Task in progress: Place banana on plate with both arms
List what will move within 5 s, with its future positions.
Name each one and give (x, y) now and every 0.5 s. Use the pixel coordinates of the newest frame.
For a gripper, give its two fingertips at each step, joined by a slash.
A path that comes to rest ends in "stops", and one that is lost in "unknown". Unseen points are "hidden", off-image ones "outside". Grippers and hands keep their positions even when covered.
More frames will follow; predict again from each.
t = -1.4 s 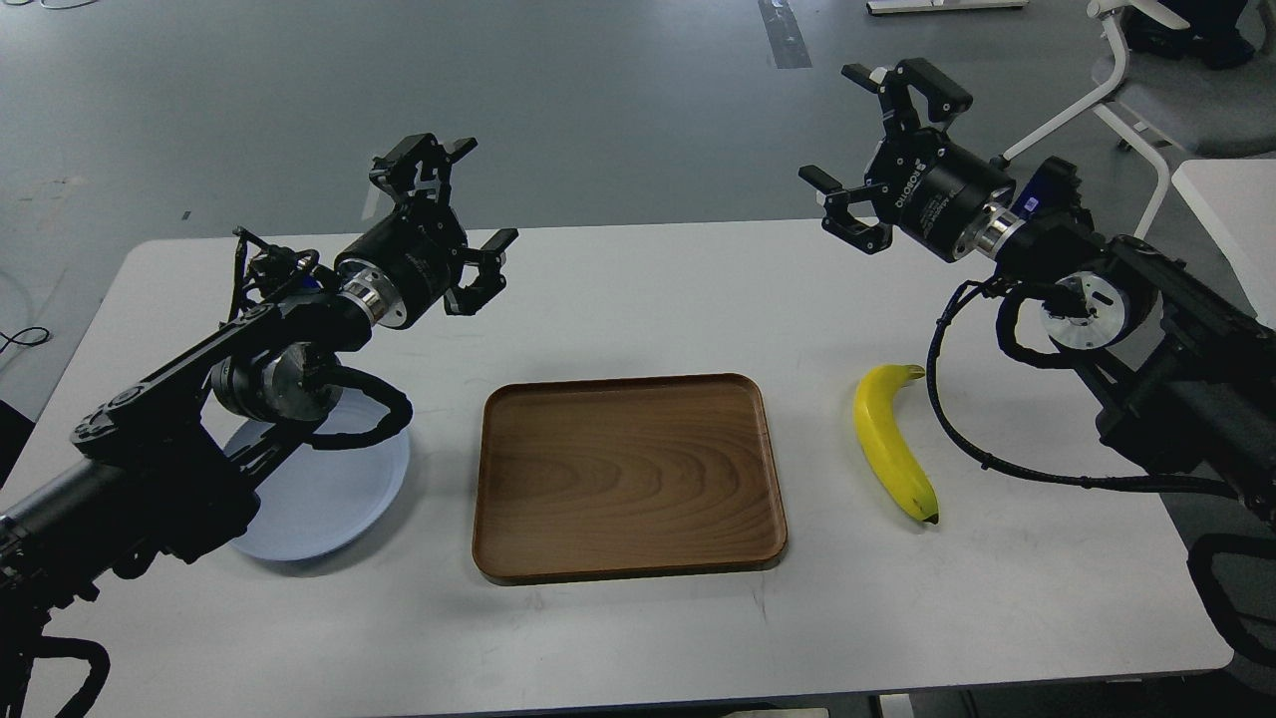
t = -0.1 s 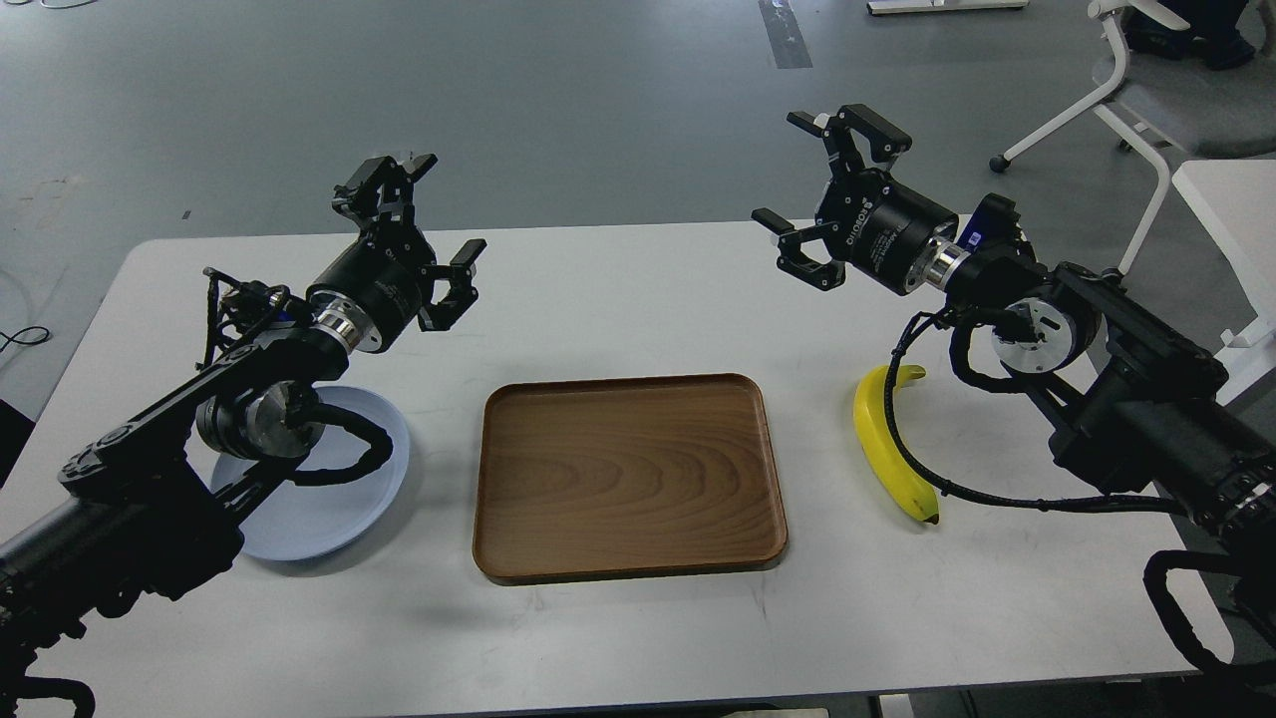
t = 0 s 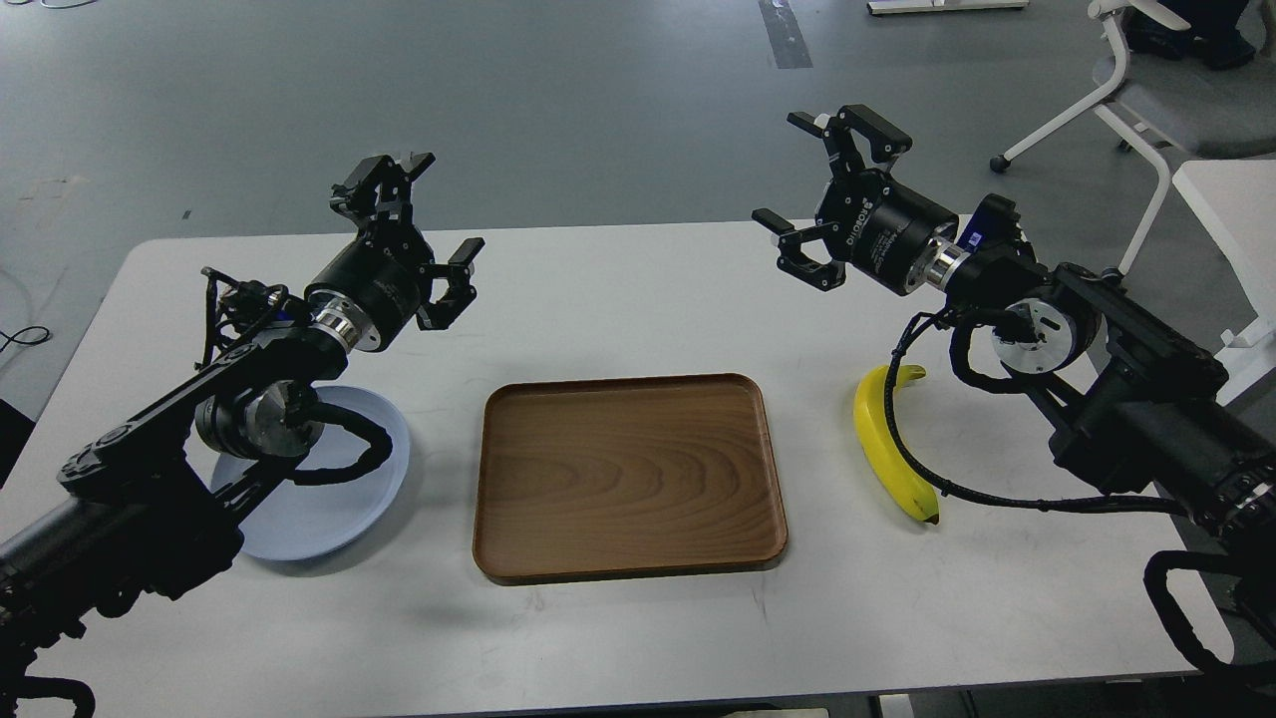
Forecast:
light blue plate: (311, 473) (311, 473) (311, 473) (311, 473) (311, 473) (311, 473) (311, 473) (323, 471) (395, 463) (530, 458) (663, 454)
robot's left gripper: (424, 162)/(471, 237) (424, 165)/(470, 240) (432, 163)/(475, 240) (437, 219)/(391, 246) (235, 360)/(162, 367) (218, 437)/(145, 450) (250, 455)/(189, 465) (235, 470)/(235, 470) (267, 433)/(267, 433) (371, 335)/(371, 335) (598, 386)/(598, 386)
robot's right gripper: (798, 120)/(761, 209) (791, 125)/(756, 214) (795, 121)/(759, 210) (802, 121)/(765, 210) (820, 114)/(778, 202) (825, 108)/(782, 197) (825, 118)/(783, 206) (823, 123)/(781, 210) (828, 126)/(785, 212) (845, 114)/(799, 200) (887, 94)/(838, 182)

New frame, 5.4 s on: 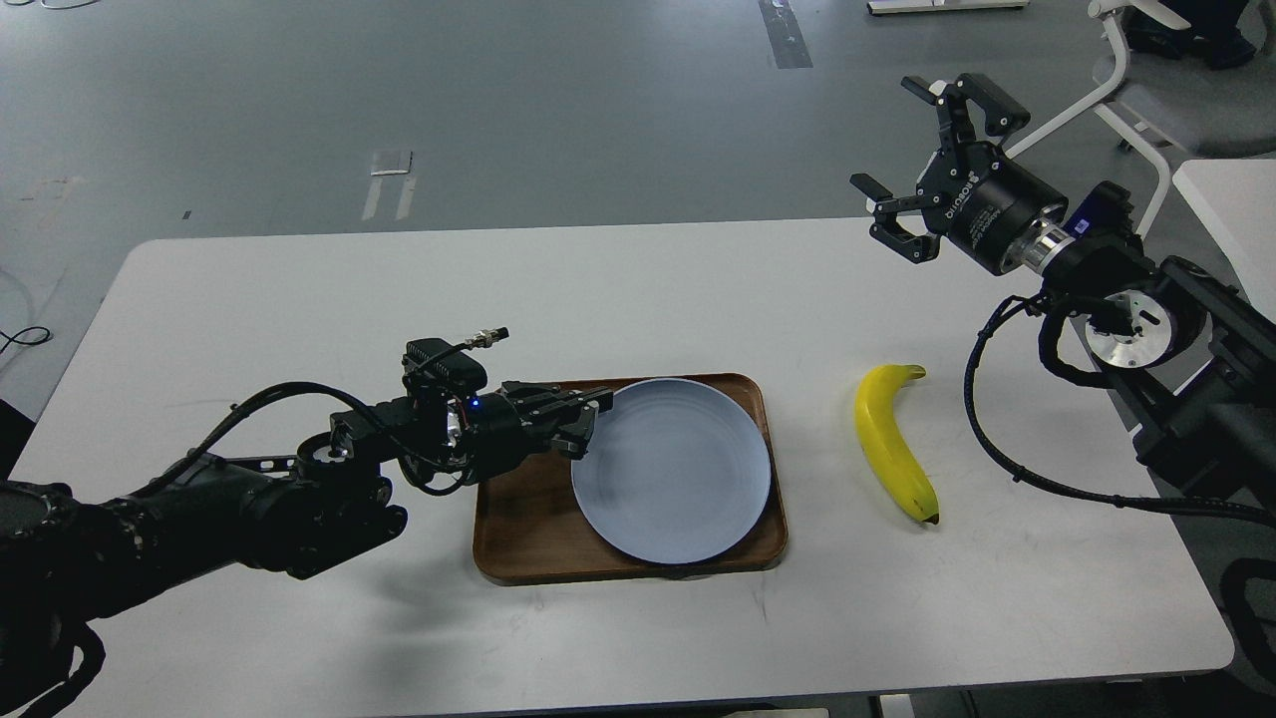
light blue plate: (670, 471) (642, 467) stops
yellow banana: (889, 443) (889, 443) (889, 443) (889, 443) (889, 443) (889, 443) (889, 443) (892, 439) (892, 433) (830, 410) (730, 425)
robot's left gripper: (612, 403)/(612, 403) (590, 404)/(580, 399) (633, 365)/(581, 346) (496, 71)/(494, 150) (465, 79)/(473, 162) (445, 90)/(455, 171) (443, 92)/(453, 171) (445, 104)/(453, 183) (443, 117)/(447, 193) (439, 117)/(443, 192) (418, 114)/(423, 190)
robot's right gripper: (913, 85)/(861, 174) (911, 89)/(860, 178) (903, 102)/(858, 191) (896, 297)/(953, 309) (908, 377)/(969, 366) (889, 404)/(947, 399) (856, 399)/(912, 394) (867, 429)/(898, 426) (878, 424)/(878, 424) (774, 373)/(774, 373) (699, 432)/(699, 432)

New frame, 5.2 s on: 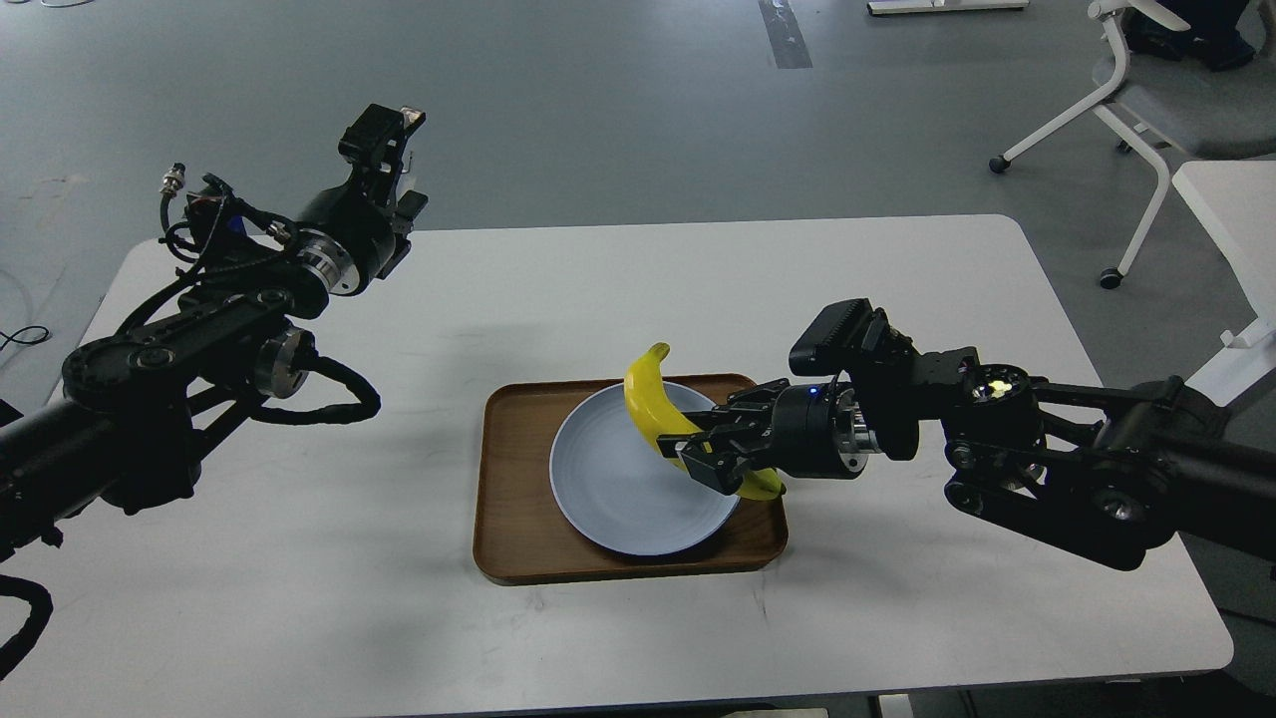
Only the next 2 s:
yellow banana: (688, 431) (677, 444) (666, 456) stops
robot's left gripper: (411, 113)/(416, 189) (396, 111)/(401, 187) (382, 108)/(387, 184) (383, 107)/(389, 184) (352, 140)/(397, 223)
robot's right gripper: (675, 440)/(675, 440) (643, 463)/(643, 463) (639, 487)/(683, 433) (632, 308)/(689, 295) (854, 29)/(810, 124)

